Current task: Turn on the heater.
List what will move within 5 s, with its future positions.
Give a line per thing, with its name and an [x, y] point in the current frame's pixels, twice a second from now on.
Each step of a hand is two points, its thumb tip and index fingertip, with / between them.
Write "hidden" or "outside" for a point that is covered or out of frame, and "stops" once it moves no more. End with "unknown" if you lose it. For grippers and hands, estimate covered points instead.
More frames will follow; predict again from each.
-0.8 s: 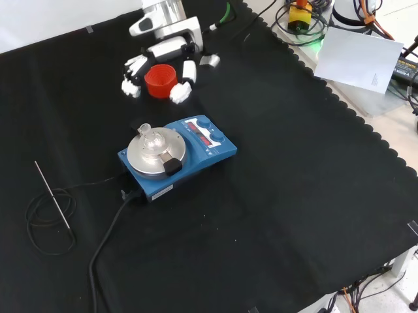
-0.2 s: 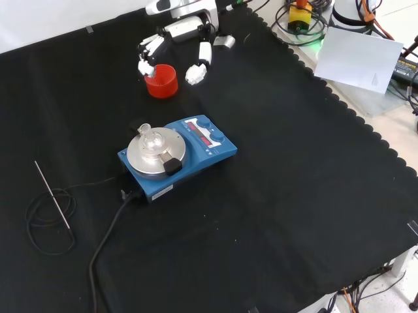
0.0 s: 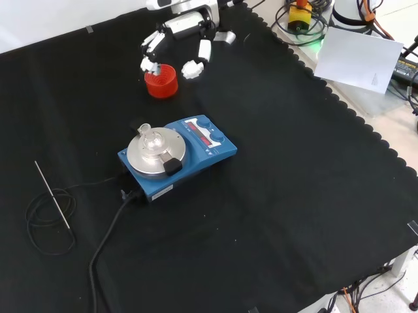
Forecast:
white robot hand: [187, 74]/[146, 68] [200, 67]/[161, 64] [221, 64]/[184, 70] [230, 67]/[195, 79] [235, 80]/[203, 99] [240, 87]/[210, 109] [245, 94]/[216, 119] [249, 100]/[221, 128] [247, 102]/[219, 131] stops

